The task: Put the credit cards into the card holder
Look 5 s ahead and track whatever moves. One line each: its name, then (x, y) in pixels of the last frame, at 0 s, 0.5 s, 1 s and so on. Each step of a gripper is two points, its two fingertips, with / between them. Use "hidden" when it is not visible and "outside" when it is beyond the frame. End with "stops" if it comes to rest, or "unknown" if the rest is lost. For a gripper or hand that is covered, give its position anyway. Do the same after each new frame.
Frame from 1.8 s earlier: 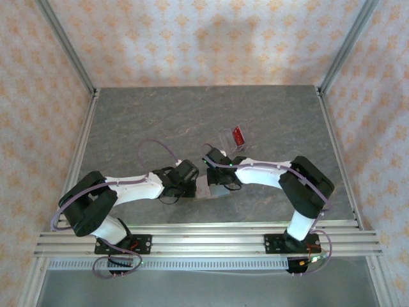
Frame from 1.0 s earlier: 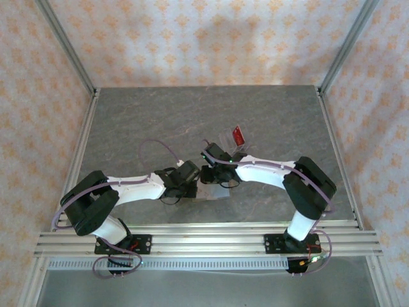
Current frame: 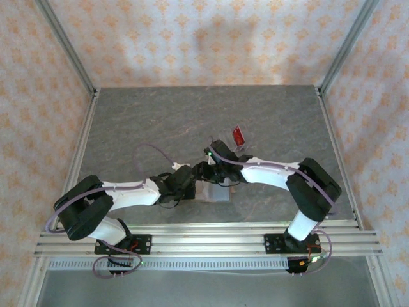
robot's left gripper: (190, 190)/(192, 190) (184, 192)/(188, 192) (178, 188)/(186, 188) (179, 187)/(187, 188) (184, 188)/(193, 189) (190, 188)/(198, 189) stops
robot's right gripper: (192, 176)/(201, 178) (193, 163)/(199, 164) (197, 184)/(198, 184) (197, 183)/(202, 183) (229, 128)/(233, 128) (239, 137)/(244, 137) (244, 140)/(249, 139) (242, 142)/(247, 141) (243, 143)/(247, 143) stops

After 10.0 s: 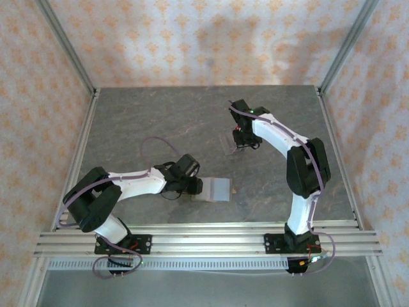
robot's right gripper: (245, 144)/(248, 144) (245, 144)/(247, 143) (246, 143)/(246, 143) (246, 139)/(249, 138) (246, 143)/(248, 143) (245, 143)/(247, 143) (245, 142)/(246, 142) (245, 140)/(245, 140) (245, 136)/(248, 136) (239, 126)/(242, 125) (237, 124)/(239, 124)

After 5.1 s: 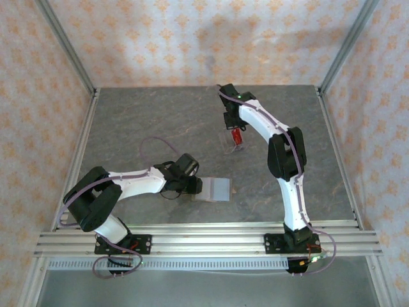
red credit card: hidden (238, 137) (239, 137) (239, 138) (239, 138) (239, 138) (239, 138) (239, 138) (240, 138) (249, 137) (249, 137)
robot's left gripper: (192, 187)/(199, 187) (192, 187)/(199, 187) (192, 187)/(199, 187) (192, 187)/(199, 187) (192, 187)/(199, 187) (191, 186)/(198, 187) (194, 169)/(196, 169) (217, 143)/(217, 143) (225, 137)/(225, 137) (231, 136)/(231, 136) (249, 137)/(249, 137)
robot's right gripper: (238, 124)/(239, 124) (241, 127)/(241, 127) (240, 131)/(243, 131) (241, 132)/(243, 132) (241, 134)/(242, 134) (244, 135)/(244, 135) (247, 136)/(247, 136) (238, 132)/(242, 132) (241, 134)/(241, 134) (253, 135)/(253, 135) (258, 138)/(258, 138)

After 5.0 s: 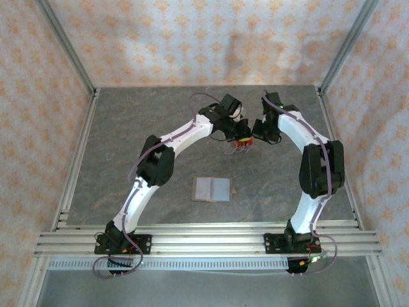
clear acrylic card stand: (239, 142) (239, 142) (239, 142) (239, 142) (238, 142) (231, 142) stops
robot's left gripper: (249, 137)/(249, 137) (249, 138)/(249, 138) (248, 138)/(248, 138) (248, 138)/(248, 138) (246, 138)/(246, 138) (240, 140)/(240, 140) stops
robot's right gripper: (259, 138)/(259, 138) (261, 137)/(261, 137) (258, 138)/(258, 138) (256, 140)/(256, 140) (253, 140)/(253, 140) (245, 142)/(245, 142) (247, 143)/(249, 144) (251, 143)/(253, 144) (253, 140)/(255, 142) (248, 139)/(250, 141) (247, 138)/(248, 139)

